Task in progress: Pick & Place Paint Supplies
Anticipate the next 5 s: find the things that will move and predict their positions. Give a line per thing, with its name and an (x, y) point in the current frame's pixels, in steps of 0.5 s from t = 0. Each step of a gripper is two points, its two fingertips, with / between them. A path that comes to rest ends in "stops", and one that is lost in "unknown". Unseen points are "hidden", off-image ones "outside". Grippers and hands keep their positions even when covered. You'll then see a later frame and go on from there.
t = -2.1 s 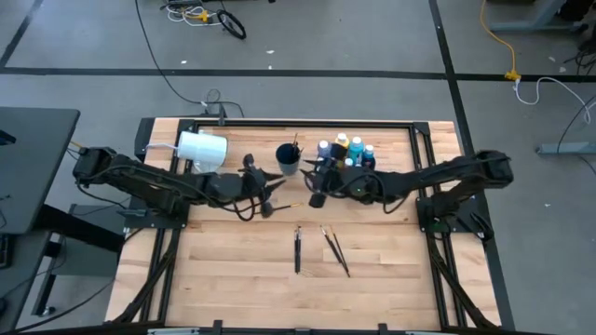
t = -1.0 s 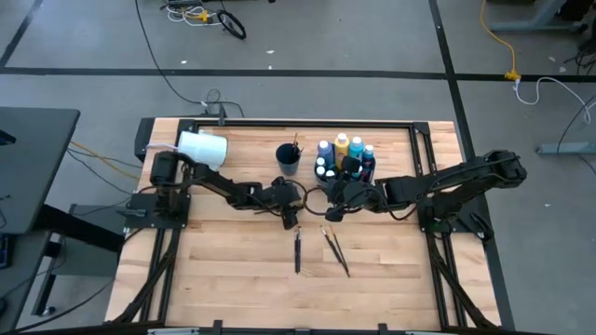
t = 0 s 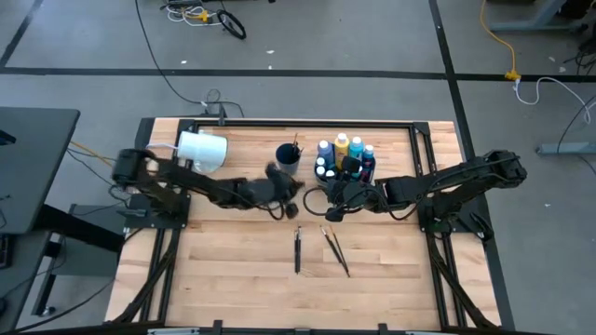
robot's left gripper: (305, 186)/(305, 186) (297, 139)/(298, 139) (301, 121)/(301, 121) (307, 132)/(308, 134) (304, 131)/(305, 133) (306, 148)/(307, 150) (308, 188)/(308, 190) stops
robot's right gripper: (319, 185)/(322, 178) (319, 186)/(322, 178) (319, 187)/(321, 179) (317, 192)/(318, 184) (316, 196)/(317, 188) (316, 210)/(317, 202) (324, 227)/(324, 220) (323, 236)/(324, 229) (320, 227)/(322, 221) (321, 229)/(322, 225) (336, 235)/(337, 227)

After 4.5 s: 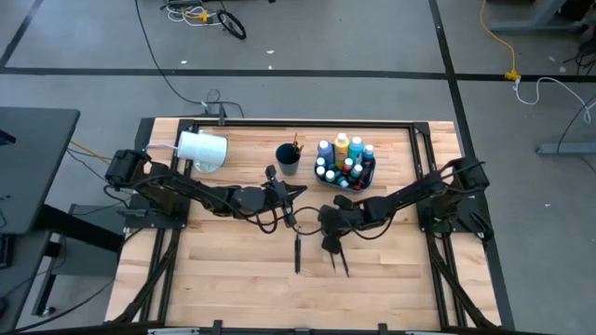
long thin brown paintbrush: (342, 251) (342, 251) (342, 251) (343, 252) (345, 252) (347, 252) (352, 253) (357, 253) (361, 253) (366, 253) (372, 253)
robot's right gripper: (321, 229)/(322, 225) (336, 235)/(337, 227) (333, 229)/(336, 221) (333, 226)/(335, 220) (333, 224)/(333, 224) (329, 223)/(329, 223) (336, 225)/(336, 222) (335, 229)/(337, 223) (334, 234)/(337, 227) (335, 231)/(336, 228) (328, 229)/(328, 229)

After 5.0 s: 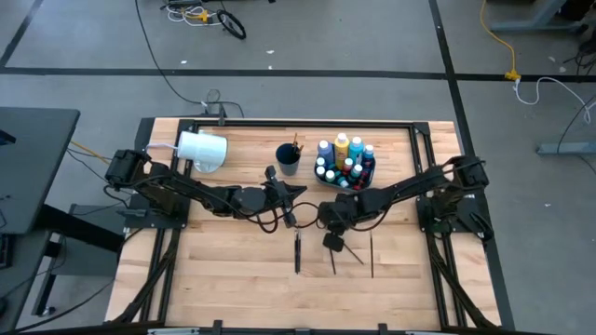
long dark paintbrush: (346, 247) (328, 195) (307, 158) (290, 154) (282, 160) stops
long thin brown paintbrush: (372, 253) (377, 253) (382, 254) (388, 254) (394, 255) (400, 257) (407, 258) hidden hidden hidden hidden
robot's left gripper: (306, 187)/(307, 188) (288, 164)/(288, 164) (261, 145)/(262, 146) (262, 150)/(263, 151) (269, 159)/(270, 160) (274, 167)/(275, 168) (274, 168)/(275, 169) (274, 168)/(275, 169) (274, 168)/(275, 169) (275, 169)/(275, 170) (278, 174)/(278, 175)
robot's right gripper: (328, 229)/(328, 229) (309, 186)/(309, 186) (288, 134)/(288, 134) (282, 139)/(282, 139) (282, 148)/(285, 144) (299, 186)/(302, 178) (381, 232)/(377, 226) (420, 247)/(413, 243) (417, 257)/(411, 253) (424, 288)/(417, 286) (420, 290)/(414, 288)

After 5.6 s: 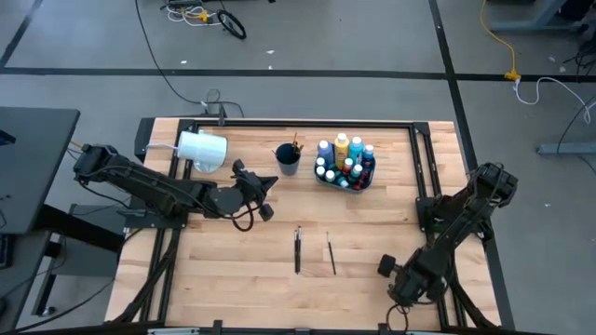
long thin brown paintbrush: hidden (383, 258) (355, 244) (331, 223) (313, 210) (305, 202) (300, 193) (297, 186) (295, 180) (295, 189) (295, 198)
robot's left gripper: (278, 177)/(278, 178) (278, 178)/(278, 179) (278, 179)/(279, 180) (282, 188)/(283, 191) (281, 186)/(283, 194) (297, 185)/(299, 193) (297, 179)/(300, 187) (297, 180)/(297, 180) (291, 171)/(291, 171) (285, 160)/(285, 160) (291, 173)/(291, 173)
robot's right gripper: (404, 281)/(403, 281) (376, 268)/(375, 268) (348, 254)/(347, 253) (324, 240)/(324, 240) (304, 225)/(304, 225) (301, 208)/(301, 207) (298, 200)/(298, 199) (299, 195)/(299, 195) (319, 179)/(321, 178) (325, 190)/(327, 188) (316, 183)/(316, 181)

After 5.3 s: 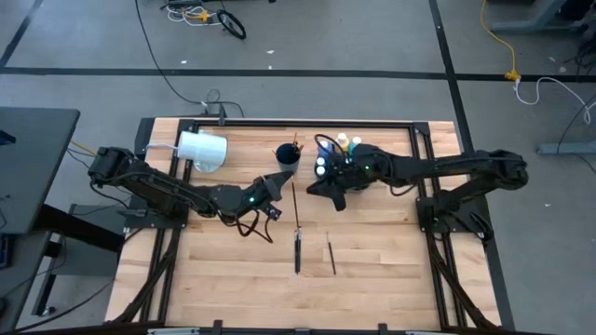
long thin brown paintbrush: (295, 203) (295, 203) (296, 204) (297, 205) (298, 203) (299, 199) (299, 173) (297, 154) stops
robot's left gripper: (293, 171)/(293, 171) (291, 170)/(291, 170) (295, 174)/(295, 174) (295, 175)/(295, 175) (298, 169)/(297, 169) (298, 168)/(297, 168) (283, 154)/(284, 156) (286, 157)/(289, 162) (284, 155)/(287, 160) (293, 169)/(295, 173) (292, 202)/(294, 206)
robot's right gripper: (308, 192)/(308, 190) (300, 185)/(299, 182) (299, 190)/(298, 184) (296, 190)/(294, 184) (295, 189)/(294, 184) (295, 187)/(294, 186) (296, 173)/(296, 172) (295, 141)/(295, 140) (295, 150)/(296, 147) (294, 150)/(297, 143) (304, 195)/(305, 189)

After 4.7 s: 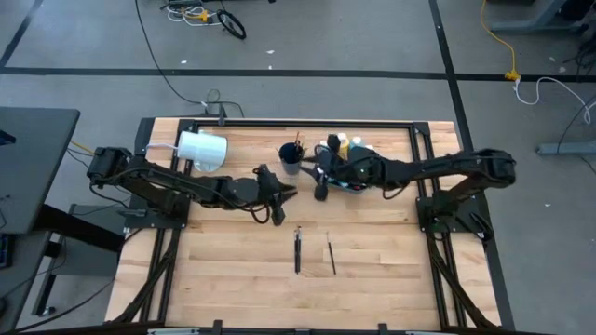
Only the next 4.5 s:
short black paintbrush: (332, 253) (332, 253) (332, 253) (332, 253) (332, 253) (330, 253) (331, 251) (335, 247) (338, 240) hidden
robot's left gripper: (296, 187)/(298, 191) (290, 200)/(292, 204) (289, 196)/(291, 200) (288, 190)/(291, 193) (288, 187)/(291, 191) (288, 187)/(291, 191) (288, 187)/(291, 191) (288, 187)/(291, 191) (288, 187)/(291, 191) (285, 185)/(287, 188)
robot's right gripper: (297, 165)/(299, 159) (311, 210)/(312, 204) (328, 228)/(329, 223) (322, 227)/(324, 221) (332, 237)/(334, 231) (328, 238)/(330, 234) (324, 237)/(327, 232) (321, 237)/(323, 232) (320, 236)/(320, 235) (307, 205)/(307, 205)

